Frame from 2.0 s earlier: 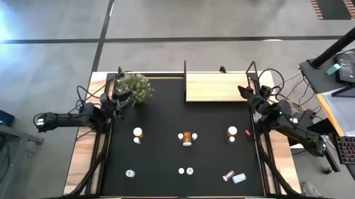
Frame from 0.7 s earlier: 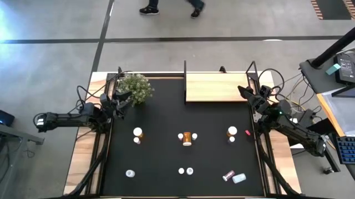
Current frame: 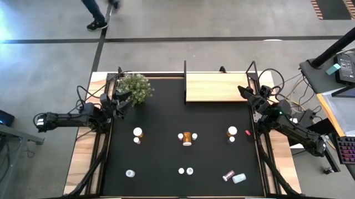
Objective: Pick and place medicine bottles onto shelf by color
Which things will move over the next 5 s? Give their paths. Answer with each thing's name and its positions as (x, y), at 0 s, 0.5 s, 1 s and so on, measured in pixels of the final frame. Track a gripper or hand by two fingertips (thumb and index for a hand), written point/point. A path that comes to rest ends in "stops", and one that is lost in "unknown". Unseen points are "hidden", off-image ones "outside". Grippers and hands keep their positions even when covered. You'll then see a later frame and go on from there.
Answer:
right gripper: (239, 86)/(248, 87) (239, 86)/(248, 87) (239, 86)/(248, 87) (239, 85)/(248, 87) (245, 84)/(251, 84) (242, 88)/(246, 85) (233, 92)/(237, 87) (233, 100)/(234, 94) (231, 109)/(231, 103) (234, 121)/(231, 116) (236, 131)/(229, 125)

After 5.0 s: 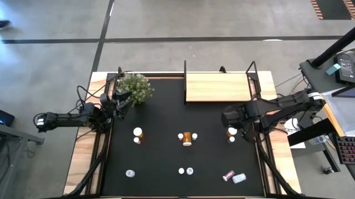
amber pill bottle with white cap: (231, 132) (231, 132) (231, 132) (230, 132) (230, 129) (231, 114) (232, 96) hidden hidden hidden (233, 77)
right gripper: (236, 131)/(229, 125) (235, 133)/(228, 127) (235, 134)/(226, 129) (234, 133)/(226, 129) (233, 131)/(226, 127) (234, 115)/(227, 111) (235, 96)/(229, 93) (234, 87)/(227, 85) (234, 82)/(227, 80) (235, 79)/(229, 76) (237, 76)/(230, 74)

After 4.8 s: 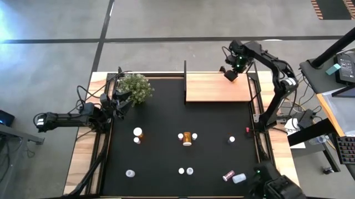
right gripper: (236, 77)/(230, 75) (237, 76)/(230, 74) (237, 76)/(230, 74) (236, 76)/(229, 74) (235, 76)/(229, 74) (235, 76)/(228, 74) (236, 76)/(230, 74) (237, 76)/(230, 74) (237, 76)/(229, 73) (238, 75)/(229, 71) (239, 64)/(231, 60)

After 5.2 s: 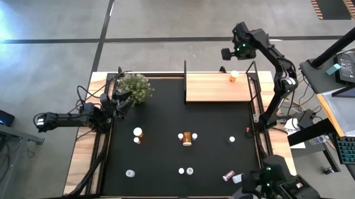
right gripper: (240, 59)/(233, 54) (237, 53)/(230, 49) (226, 72)/(219, 67) (218, 94)/(211, 89) (222, 111)/(215, 106) (228, 127)/(221, 123) (233, 138)/(225, 134) (233, 139)/(226, 136) (234, 140)/(227, 137) (234, 141)/(227, 138) (233, 138)/(228, 136)

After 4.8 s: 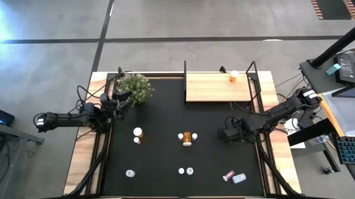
small dark bottle with white cap: (231, 140) (230, 133) (230, 126) (229, 112) (225, 96) (222, 86) (224, 82) (224, 79) stops
right gripper: (233, 141)/(228, 138) (233, 134)/(228, 132) (233, 127)/(228, 125) (231, 112)/(226, 110) (228, 96)/(223, 94) (225, 87)/(220, 84) (227, 82)/(222, 80) (227, 79)/(223, 77) (227, 78)/(222, 75) (228, 77)/(222, 74) (229, 74)/(221, 71)
gloved human hand: outside outside outside outside outside outside (230, 184)/(236, 191) (229, 180)/(236, 187) (229, 178)/(236, 185) (229, 177)/(236, 184) outside

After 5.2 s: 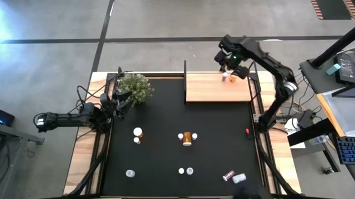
right gripper: (229, 71)/(220, 69) (226, 90)/(219, 87) (224, 108)/(217, 105) (198, 132)/(192, 128) (185, 138)/(180, 133) (183, 139)/(178, 135) (183, 139)/(178, 135) (184, 138)/(180, 134) (189, 127)/(185, 124) (204, 106)/(200, 103) (216, 90)/(212, 87)

